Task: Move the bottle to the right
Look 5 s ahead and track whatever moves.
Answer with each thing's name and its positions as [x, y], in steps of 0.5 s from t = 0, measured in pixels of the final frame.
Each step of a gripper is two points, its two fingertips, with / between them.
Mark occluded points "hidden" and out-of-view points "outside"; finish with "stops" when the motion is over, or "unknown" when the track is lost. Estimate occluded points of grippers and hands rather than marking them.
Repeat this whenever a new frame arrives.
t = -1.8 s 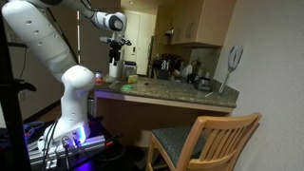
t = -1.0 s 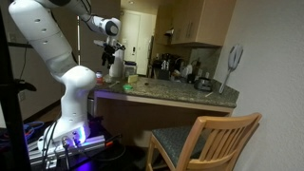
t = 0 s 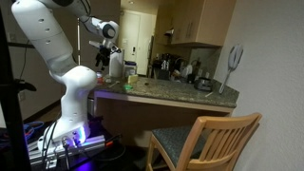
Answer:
gripper: [103, 70]/[97, 67] [104, 71]/[98, 67] [104, 71]/[99, 67] [103, 71]/[97, 68] [108, 59]/[101, 56] [102, 55]/[94, 54] [90, 63]/[85, 62] [75, 64]/[74, 65] [66, 63]/[67, 64] [69, 61]/[73, 62] [91, 67]/[94, 66]

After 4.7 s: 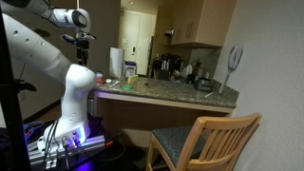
small white bottle with orange label: [99, 78] [99, 78] [99, 78] [99, 78] [99, 78] [105, 71] [118, 69] [132, 70] [138, 73] [145, 74] [148, 75]
gripper: [81, 64]/[85, 64] [92, 68]/[95, 67] [99, 73]/[102, 70] [98, 76]/[102, 74] [98, 76]/[101, 74] [106, 67]/[109, 66] [106, 66]/[109, 65] [128, 68]/[132, 66] [134, 69]/[138, 68] [144, 71]/[149, 70] [145, 72]/[150, 71]

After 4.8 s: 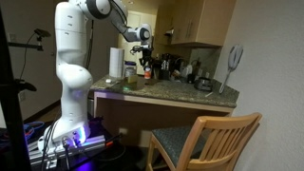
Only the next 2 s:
small white bottle with orange label: [148, 73] [150, 78] [152, 80] [154, 82] [154, 82]
gripper: [145, 70]/[150, 70] [147, 75]/[152, 75] [148, 76]/[153, 76] [152, 79]/[157, 79] [152, 79]/[158, 80]

